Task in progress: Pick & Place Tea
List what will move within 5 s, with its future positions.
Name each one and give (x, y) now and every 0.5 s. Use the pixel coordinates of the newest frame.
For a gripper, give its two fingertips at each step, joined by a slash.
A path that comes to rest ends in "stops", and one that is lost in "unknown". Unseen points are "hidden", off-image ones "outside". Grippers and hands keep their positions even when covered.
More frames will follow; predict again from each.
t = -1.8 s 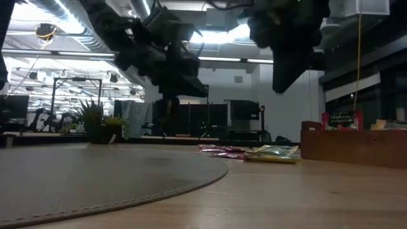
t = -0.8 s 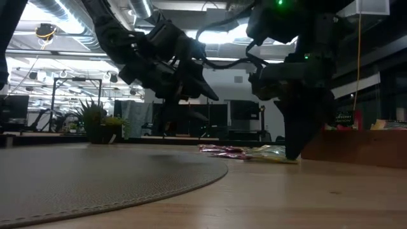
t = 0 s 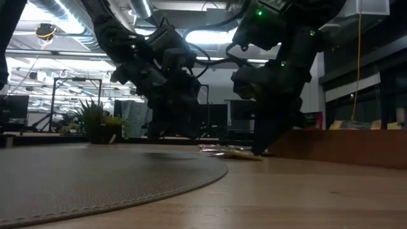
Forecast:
yellow-green tea packet: (240, 153) (240, 153) (240, 153) (240, 153) (240, 153) (240, 153) (240, 153) (240, 153) (237, 153) (233, 152) (228, 151)
robot's left gripper: (195, 136)/(203, 119) (195, 135)/(203, 117) (194, 134)/(201, 115) (194, 134)/(201, 115) (194, 134)/(201, 115) (194, 134)/(201, 115) (194, 134)/(201, 115) (198, 131)/(205, 112) (205, 130)/(213, 112) (205, 132)/(213, 116) (199, 138)/(208, 122)
robot's right gripper: (254, 152)/(255, 152) (265, 124)/(266, 124) (336, 123)/(336, 123) (403, 131)/(403, 131) outside (349, 139)/(349, 139) (322, 129)/(322, 129) (275, 106)/(276, 106) (255, 129)/(256, 129) (259, 160)/(259, 161) (251, 159)/(252, 159)

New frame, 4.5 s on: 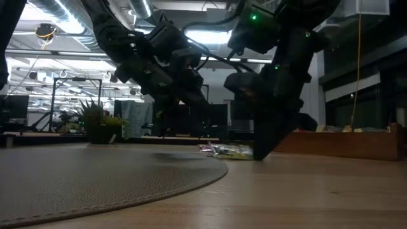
yellow-green tea packet: (233, 152) (228, 151) (227, 151) (223, 149) (223, 148) (206, 134) (207, 111) (212, 95) (207, 93) (207, 87) (207, 80)
robot's left gripper: (205, 132)/(213, 116) (199, 138)/(208, 122) (207, 146)/(216, 130) (209, 142)/(213, 135) (209, 137)/(209, 137) (198, 120)/(199, 120) (198, 97)/(198, 96) (210, 79)/(210, 79) (201, 86)/(201, 86) (198, 69)/(198, 65) (195, 54)/(195, 48)
robot's right gripper: (259, 160)/(259, 161) (251, 159)/(252, 159) (250, 159)/(251, 159) (246, 157)/(246, 157) (245, 156)/(246, 157) (220, 101)/(223, 105) (208, 82)/(212, 92) (210, 78)/(214, 91) (213, 85)/(213, 86) (223, 93)/(223, 94) (216, 79)/(216, 79)

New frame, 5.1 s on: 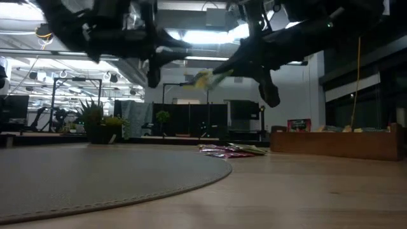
yellow-green tea packet: (207, 79) (206, 69) (209, 57) (210, 52) (211, 49) (211, 49) (209, 50) (206, 52) (200, 54) (193, 55) (191, 57)
robot's left gripper: (192, 55)/(192, 49) (176, 79)/(178, 66) (188, 64)/(190, 49) (189, 63)/(190, 50) (189, 59)/(190, 56) (190, 56)/(190, 56) (193, 52)/(194, 46) (193, 53)/(193, 52) (189, 59)/(189, 58) (184, 55)/(184, 55) (189, 48)/(189, 48)
robot's right gripper: (213, 73)/(213, 73) (212, 65)/(212, 65) (209, 53)/(209, 54) (209, 50)/(209, 50) (208, 51)/(209, 52) (208, 54)/(208, 55) (208, 54)/(208, 54) (208, 54)/(208, 54) (204, 48)/(205, 52) (204, 46)/(206, 60) (205, 48)/(206, 59)

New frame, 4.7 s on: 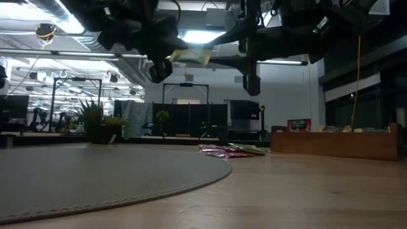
yellow-green tea packet: (191, 56) (191, 57) (190, 59) (190, 60) (193, 58) (285, 72) (331, 88) (360, 104) (359, 108) (359, 108) (368, 88)
robot's left gripper: (188, 49)/(188, 49) (186, 51)/(186, 50) (187, 52)/(187, 52) (188, 54)/(188, 53) (189, 61)/(189, 52) (189, 63)/(189, 51) stops
robot's right gripper: (204, 47)/(206, 60) (205, 49)/(206, 58) (205, 51)/(205, 55) (205, 52)/(205, 52) (207, 54)/(207, 54) (289, 60)/(290, 60) (367, 87)/(367, 87) (364, 89)/(365, 90) (360, 92)/(361, 92) (361, 92)/(362, 93) (370, 74)/(371, 74)

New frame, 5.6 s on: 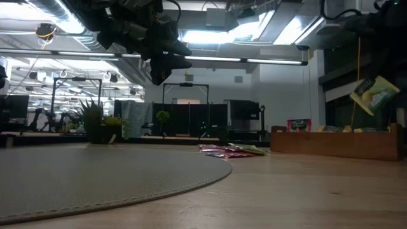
yellow-green tea packet: (375, 95) (373, 116) (371, 132) (371, 132) (371, 132) (371, 132) (371, 132) (366, 133) (340, 134) (318, 134) (306, 134)
wooden tea box: (336, 143) (336, 143) (336, 143) (336, 143) (336, 143) (336, 143) (336, 143) (332, 143) (307, 142) (288, 141) (277, 141)
robot's right gripper: (375, 80)/(375, 80) (371, 82)/(376, 83) (349, 75)/(358, 79) (304, 75)/(311, 80) (399, 93)/(400, 93) outside outside outside (370, 135)/(370, 135) (328, 131)/(329, 131) (281, 90)/(282, 90)

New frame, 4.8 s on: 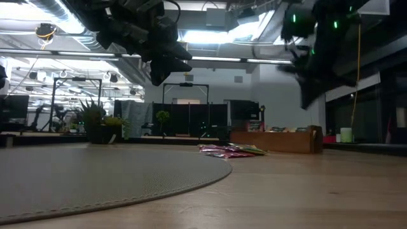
green tea packet: (248, 149) (248, 149) (248, 149) (248, 149) (248, 149) (245, 149) (244, 148) (239, 147) (234, 145) (231, 145) (230, 145)
robot's left gripper: (191, 69)/(191, 59) (191, 80)/(193, 71) (204, 92)/(205, 88) (206, 93)/(206, 93) (219, 99)/(219, 98) (224, 104)/(224, 104) (229, 127)/(229, 127) (227, 142)/(227, 142) (227, 145)/(227, 144) (226, 146)/(226, 146) (222, 149)/(222, 149)
robot's right gripper: (301, 107)/(302, 107) (267, 87)/(268, 88) (270, 101)/(272, 103) (266, 119)/(275, 127) (261, 144)/(272, 152) (251, 150)/(261, 160) (249, 149)/(260, 159) (245, 146)/(255, 155) (240, 140)/(250, 149) (239, 138)/(248, 148) (236, 132)/(244, 141)

